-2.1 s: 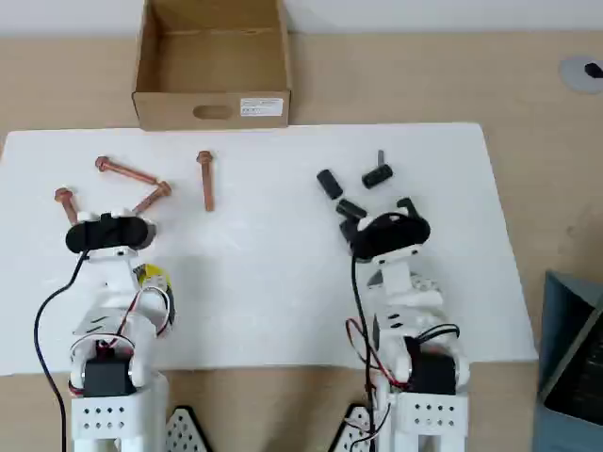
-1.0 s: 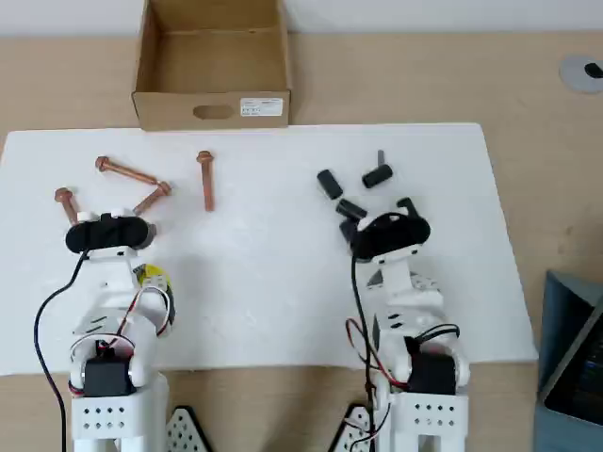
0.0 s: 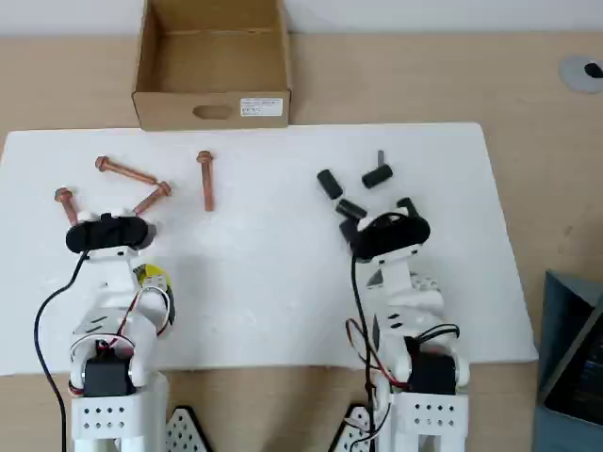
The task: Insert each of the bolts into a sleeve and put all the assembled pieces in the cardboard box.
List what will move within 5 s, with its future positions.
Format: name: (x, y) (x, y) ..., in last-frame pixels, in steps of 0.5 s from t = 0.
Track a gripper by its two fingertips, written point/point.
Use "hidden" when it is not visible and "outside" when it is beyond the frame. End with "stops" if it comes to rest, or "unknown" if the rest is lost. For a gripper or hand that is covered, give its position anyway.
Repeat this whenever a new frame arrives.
black sleeve: (409, 212) (409, 212) (409, 212) hidden hidden (409, 212) (409, 212) (413, 212) (418, 207) (428, 195) (434, 187)
left gripper: (132, 269)/(140, 267) (126, 253)/(136, 250) (114, 243)/(124, 240) (110, 231)/(121, 229) (106, 219)/(118, 218) (107, 224)/(127, 220) (106, 225)/(138, 220) (106, 225)/(138, 220) (104, 224)/(136, 219) (98, 219)/(129, 214) (87, 214)/(117, 209)
right gripper: (382, 265)/(391, 263) (398, 257)/(415, 255) (405, 250)/(443, 245) (410, 232)/(444, 226) (415, 215)/(446, 207) (406, 216)/(436, 207) (405, 213)/(431, 205) (406, 212)/(424, 207) (410, 209)/(427, 204) (419, 197)/(438, 191) (421, 195)/(442, 188)

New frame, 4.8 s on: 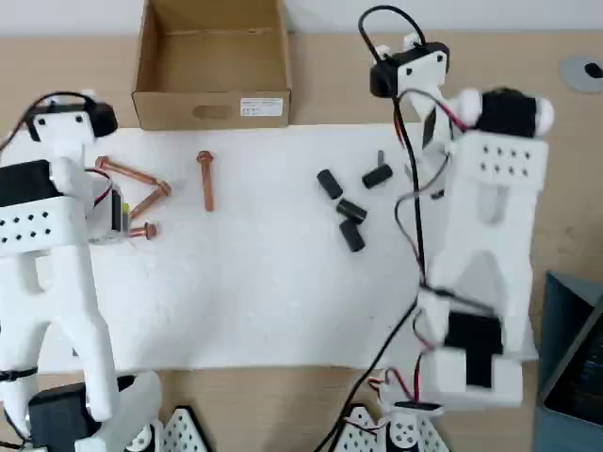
copper bolt: (206, 181) (206, 181) (206, 181) (206, 181) (206, 181) (207, 181) (212, 181) (180, 135) (154, 114) (130, 177) (123, 218)
black sleeve: (434, 187) hidden hidden hidden hidden hidden hidden hidden hidden (438, 185) (449, 205)
left gripper: (94, 216)/(124, 211) (77, 211)/(106, 207) (143, 188)/(169, 187) (183, 171)/(208, 171) (190, 173)/(214, 174) (194, 174)/(214, 175) (206, 173)/(216, 174) (174, 124)/(185, 124) (148, 100)/(161, 100) (123, 168)/(140, 166) (114, 211)/(132, 207)
right gripper: (424, 189)/(445, 183) (417, 202)/(439, 197) (423, 208)/(446, 202) (423, 209)/(447, 203) (421, 213)/(444, 207) (421, 213)/(444, 207) (421, 213)/(444, 207) (427, 192)/(452, 186) (432, 178)/(457, 172) (429, 192)/(454, 185) (437, 216)/(462, 212)

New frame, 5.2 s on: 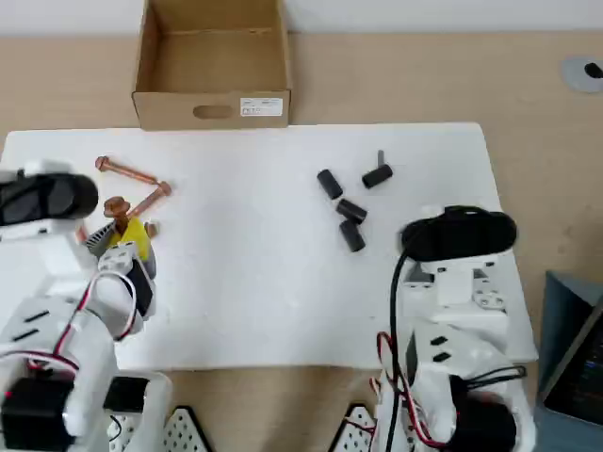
copper bolt: (125, 229) (162, 237) (191, 231) (220, 224) (222, 224) (227, 220) (236, 226) (245, 232) (253, 251) (267, 261) (293, 256)
black sleeve: (456, 219) (391, 210) (335, 235) (280, 260) (273, 259) (268, 264) (270, 263) (272, 262) hidden hidden hidden
left gripper: (115, 221)/(133, 217) (145, 226)/(161, 218) (174, 219)/(192, 212) (204, 213)/(222, 206) (204, 212)/(223, 205) (206, 206)/(226, 199) (215, 213)/(236, 207) (223, 221)/(247, 215) (231, 239)/(255, 235) (226, 246)/(247, 243) (203, 231)/(215, 228)
right gripper: (443, 228)/(468, 227) (382, 222)/(405, 212) (328, 246)/(349, 233) (274, 270)/(292, 253) (267, 269)/(285, 252) (261, 274)/(279, 257) (263, 273)/(281, 256) (264, 272)/(282, 255) (263, 273)/(281, 256) (270, 272)/(289, 255) (292, 267)/(312, 250)

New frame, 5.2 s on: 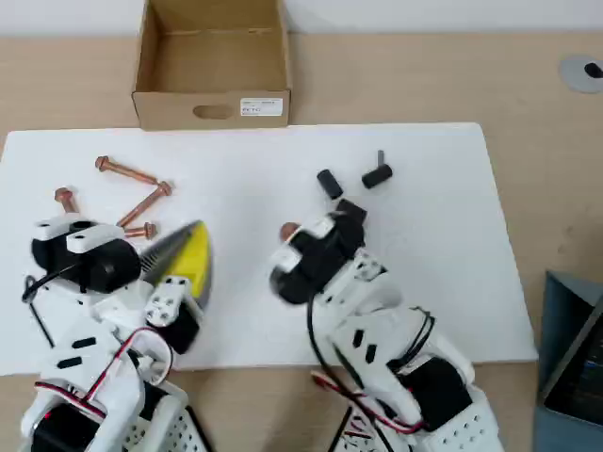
copper bolt: (303, 253) (365, 229) (354, 144) (311, 67) hidden hidden (270, 51) (270, 51) (270, 52) hidden (270, 52)
left gripper: (193, 225)/(203, 222) (135, 234)/(144, 232) (137, 256)/(146, 253) (138, 267)/(147, 264) stops
right gripper: (301, 265)/(321, 249) (358, 238)/(381, 228) (346, 157)/(369, 147) (303, 79)/(324, 69) (255, 57)/(272, 46) (230, 58)/(252, 32) (236, 57)/(263, 28) (256, 55)/(285, 32) (282, 70)/(310, 50) (312, 137)/(340, 122) (319, 173)/(345, 160)

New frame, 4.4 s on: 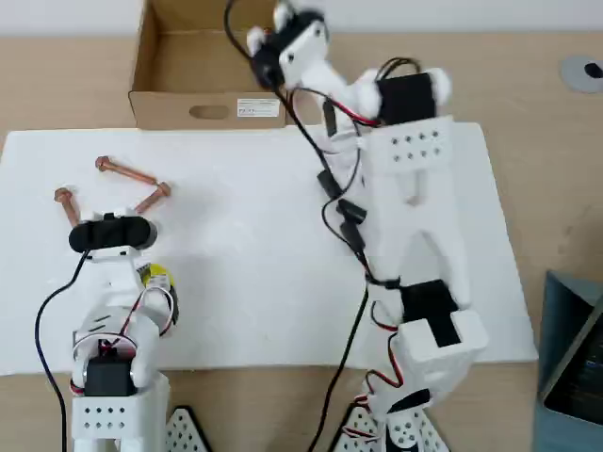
left gripper: (138, 268)/(147, 266) (138, 268)/(147, 266) (138, 268)/(147, 266) (138, 268)/(147, 266) (138, 268)/(147, 266) (138, 268)/(147, 266) (119, 260)/(129, 257) (89, 245)/(103, 241) (65, 226)/(83, 219) (52, 211)/(72, 201) (53, 210)/(72, 201)
right gripper: (311, 130)/(339, 115) (317, 166)/(344, 153) (322, 187)/(346, 176) (325, 187)/(345, 178) (327, 187)/(344, 179) (341, 144)/(360, 137) (390, 172)/(411, 166) (434, 202)/(457, 201) (451, 209)/(474, 211) stops

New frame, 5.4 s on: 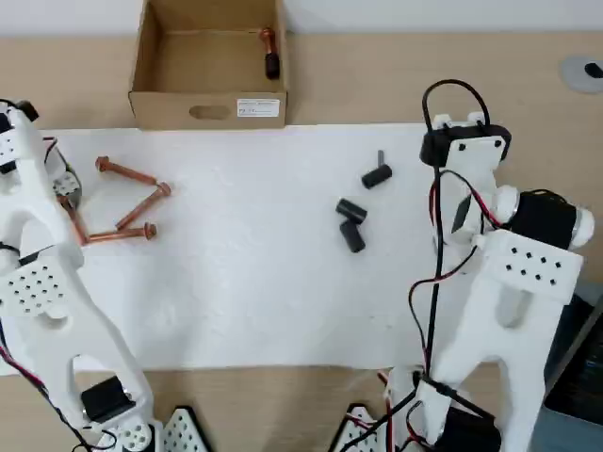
black sleeve: hidden hidden (477, 139) (485, 165) (441, 186) (357, 204) (276, 252) (269, 258) (268, 260) (264, 264) (265, 265)
copper bolt: (73, 216) (69, 204) (74, 179) (100, 190) (116, 212) (130, 225) (202, 229) (214, 217) (229, 225) (236, 229) (245, 248)
left gripper: (59, 213)/(74, 205) (59, 197)/(70, 192) (63, 170)/(76, 165) (88, 178)/(103, 172) (100, 201)/(116, 193) (107, 218)/(123, 206) (181, 218)/(196, 208) (190, 205)/(207, 196) (204, 211)/(224, 202) (212, 212)/(232, 203) (220, 234)/(241, 228)
right gripper: (454, 209)/(478, 212) (458, 184)/(483, 185) (464, 153)/(491, 150) (472, 175)/(498, 174) (430, 196)/(455, 192) (350, 218)/(372, 207) (270, 264)/(288, 247) (264, 269)/(282, 251) (261, 272)/(279, 253) (258, 275)/(276, 256) (257, 276)/(275, 257)

